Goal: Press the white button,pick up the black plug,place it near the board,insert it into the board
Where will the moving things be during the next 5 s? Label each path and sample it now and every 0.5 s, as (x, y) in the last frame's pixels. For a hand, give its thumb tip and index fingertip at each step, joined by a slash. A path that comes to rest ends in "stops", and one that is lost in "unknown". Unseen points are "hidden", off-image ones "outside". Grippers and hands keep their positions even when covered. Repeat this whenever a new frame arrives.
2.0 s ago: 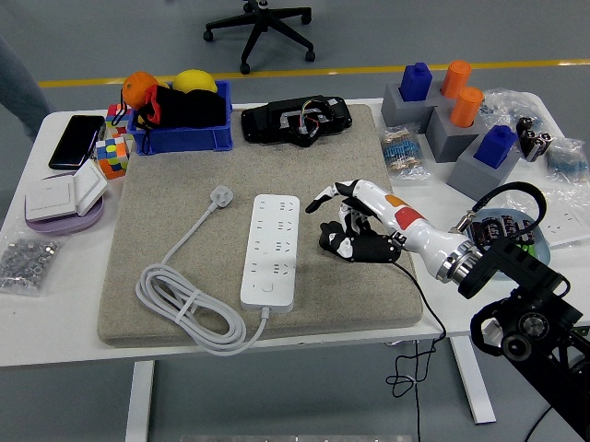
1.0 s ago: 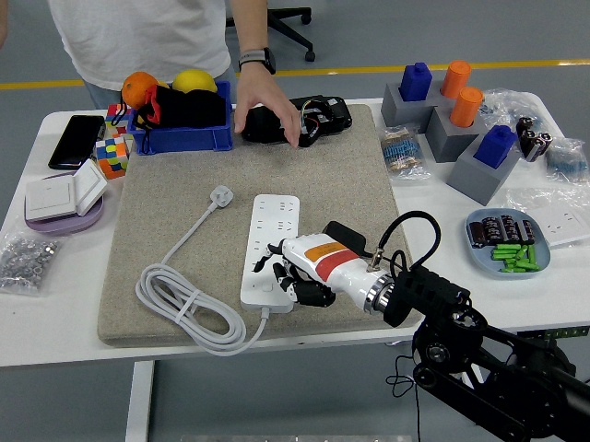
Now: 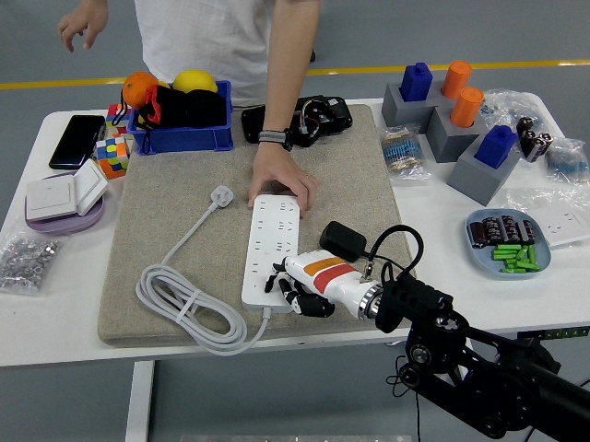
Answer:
black plug adapter: (343, 241) (343, 241) (343, 241) (344, 244) (348, 256) (348, 254) (348, 254) (348, 252) (343, 243) (323, 234) (293, 234)
white and black robot hand: (282, 282)/(266, 291) (284, 277)/(266, 282) (286, 274)/(265, 279) (284, 246)/(263, 245) (318, 240)/(308, 213) (330, 264)/(333, 208) (340, 268)/(346, 219) (337, 269)/(339, 230) (335, 258)/(331, 226) (317, 248)/(309, 218) (288, 249)/(280, 217)
human hand on the left: (87, 48)/(72, 52) (89, 50)/(73, 53) (90, 51)/(75, 55) (90, 48)/(75, 52) (80, 47)/(65, 51) (70, 86)/(56, 98) (209, 213)/(207, 240) (220, 250)/(214, 277) (234, 246)/(231, 274) (246, 239)/(246, 272) (253, 235)/(248, 278)
human hand with wristwatch on the right: (250, 206)/(301, 215) (250, 207)/(301, 216) (258, 210)/(309, 218) (299, 226)/(341, 228) (314, 238)/(343, 233) (278, 150)/(313, 159) (295, 84)/(315, 86) (289, 106)/(315, 104) stops

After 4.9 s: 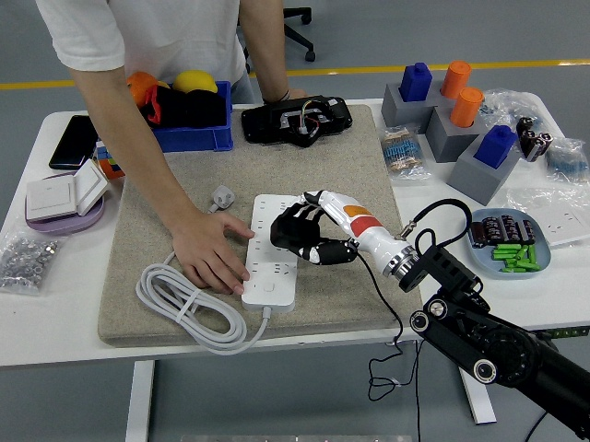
white and black robot hand: (289, 248)/(281, 216) (282, 252)/(274, 219) (291, 255)/(282, 223) (295, 254)/(284, 223) (296, 250)/(283, 225) (295, 246)/(282, 226) (290, 250)/(278, 229) (284, 251)/(274, 229) (282, 249)/(272, 225) (278, 245)/(268, 221) (284, 263)/(282, 226)
human hand on the left: (253, 236)/(248, 278) (255, 230)/(248, 280) (240, 225)/(237, 260) (232, 226)/(233, 258) (250, 223)/(244, 275) (262, 223)/(253, 288) stops

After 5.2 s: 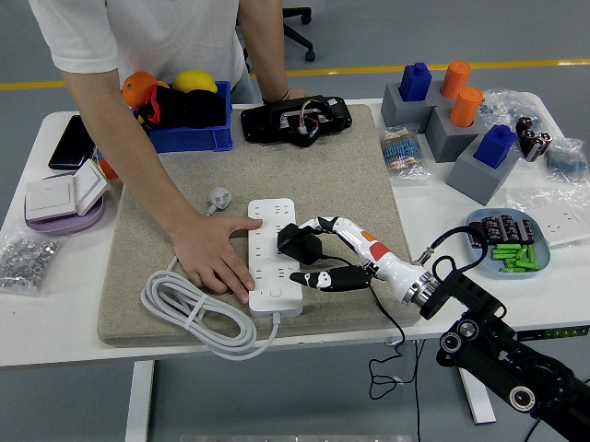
white and black robot hand: (290, 276)/(294, 231) (287, 276)/(294, 231) (282, 277)/(290, 232) (277, 277)/(280, 235) (267, 281)/(266, 241) (257, 282)/(254, 241) (256, 271)/(253, 228) (303, 239)/(303, 197) (407, 227)/(416, 200) (427, 237)/(437, 214) (439, 229)/(449, 207)
human hand on the left: (261, 223)/(254, 288) (261, 223)/(254, 288) (261, 222)/(254, 288) (261, 221)/(254, 288) (260, 221)/(252, 288) (260, 220)/(252, 288) (236, 200)/(230, 262) (136, 114)/(136, 157) outside outside outside
human hand with wristwatch on the right: (289, 106)/(315, 104) (289, 106)/(315, 104) (289, 106)/(315, 104) (289, 106)/(315, 104) (289, 106)/(315, 104) (289, 106)/(315, 104) (289, 106)/(315, 104) (271, 96)/(295, 95) (197, 58)/(212, 59) outside outside

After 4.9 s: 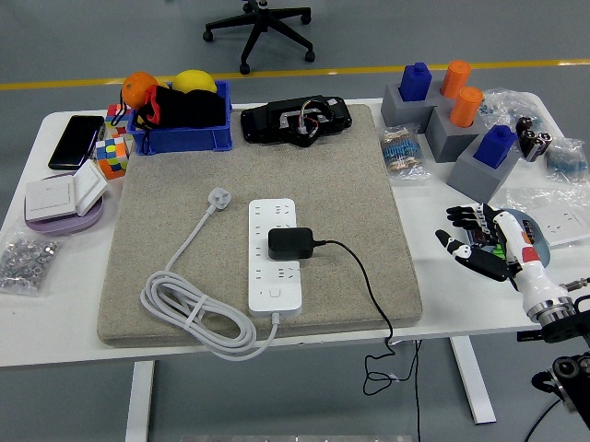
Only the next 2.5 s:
white and black robot hand: (437, 232)/(446, 210) (449, 215)/(459, 194) (459, 204)/(469, 184) (470, 199)/(480, 179) (478, 191)/(489, 171) (480, 187)/(491, 166)

